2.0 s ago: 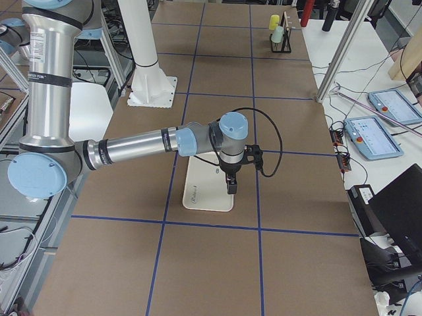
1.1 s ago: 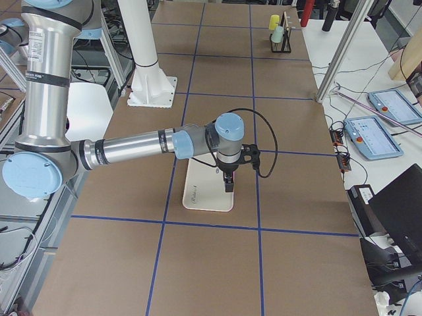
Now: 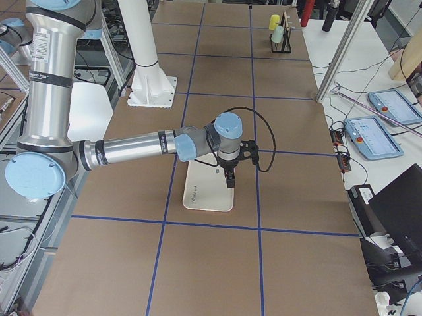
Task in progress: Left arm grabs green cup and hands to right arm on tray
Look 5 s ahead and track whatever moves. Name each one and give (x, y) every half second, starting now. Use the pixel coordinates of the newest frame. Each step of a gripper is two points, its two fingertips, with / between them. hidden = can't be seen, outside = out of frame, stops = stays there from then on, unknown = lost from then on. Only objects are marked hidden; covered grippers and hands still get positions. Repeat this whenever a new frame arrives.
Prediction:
robot's left gripper: (250, 2)/(249, 9) (262, 14)/(262, 22) (272, 21)/(272, 29) (274, 24)/(274, 33) (276, 25)/(276, 34) (276, 27)/(277, 35) (276, 29)/(276, 37) (276, 30)/(276, 38) (276, 30)/(276, 38) stops

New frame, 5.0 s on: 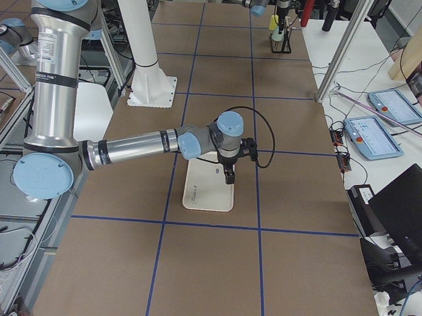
pale green cup: (278, 33) (271, 27) (264, 21) (258, 18) (254, 20) (249, 22) (245, 18) (240, 11) (236, 9) (231, 6) (229, 6)
robot's left gripper: (278, 28)/(278, 35) (278, 17)/(279, 22) (267, 7)/(268, 12) (254, 15)/(257, 18) (249, 21)/(254, 19) (247, 23)/(255, 18) (242, 20)/(252, 13) (236, 9)/(247, 2) (231, 2)/outside (226, 2)/outside (223, 6)/(236, 2)
robot's right gripper: (224, 163)/(228, 181) (223, 162)/(228, 181) (228, 155)/(233, 172) (241, 127)/(246, 144) (243, 93)/(244, 109) (240, 65)/(238, 83) (236, 45)/(231, 64) (227, 29)/(220, 47) (226, 18)/(220, 36) (227, 14)/(220, 32) (226, 11)/(220, 30)

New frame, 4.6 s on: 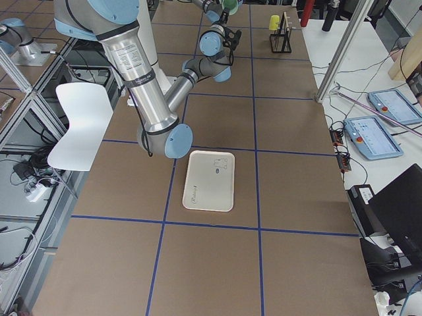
pale green cup: (230, 5) (229, 6) (227, 6) (225, 6) (223, 6) (222, 7) (226, 30) (231, 59) (235, 93) (238, 127) (230, 148)
robot's left gripper: (225, 3)/outside (223, 6)/(235, 2) (221, 6)/(233, 2) (220, 8)/(232, 4) (218, 9)/(232, 5) (216, 10)/(233, 5) (215, 11)/(231, 4) (222, 19)/(235, 8) (229, 26)/(240, 17) (232, 28)/(242, 19) (233, 29)/(243, 20)
robot's right gripper: (227, 13)/(220, 32) (226, 11)/(220, 29) (225, 10)/(219, 25) (223, 11)/(220, 18) (221, 13)/(221, 14) (221, 13)/(220, 14) (222, 26)/(222, 27) (229, 61)/(229, 62) (240, 98)/(240, 99) (239, 135)/(239, 136) (226, 164)/(226, 165)

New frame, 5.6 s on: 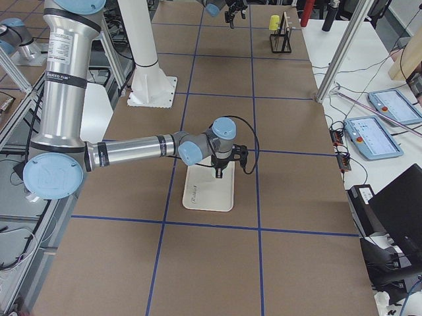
robot's left gripper: (233, 29)/(243, 20) (233, 29)/(243, 20) (233, 28)/(243, 20) (233, 28)/(243, 19) (235, 30)/(245, 22) (243, 29)/(250, 25) (248, 9)/(249, 13) outside/(234, 4) outside outside outside
robot's right gripper: (218, 173)/(218, 173) (217, 176)/(217, 177) (216, 178)/(216, 179) (217, 173)/(216, 182) (221, 155)/(221, 174) (228, 157)/(230, 176) (234, 154)/(237, 174) (233, 158)/(236, 177) (235, 163)/(240, 182) (235, 162)/(240, 182) (241, 167)/(246, 186)

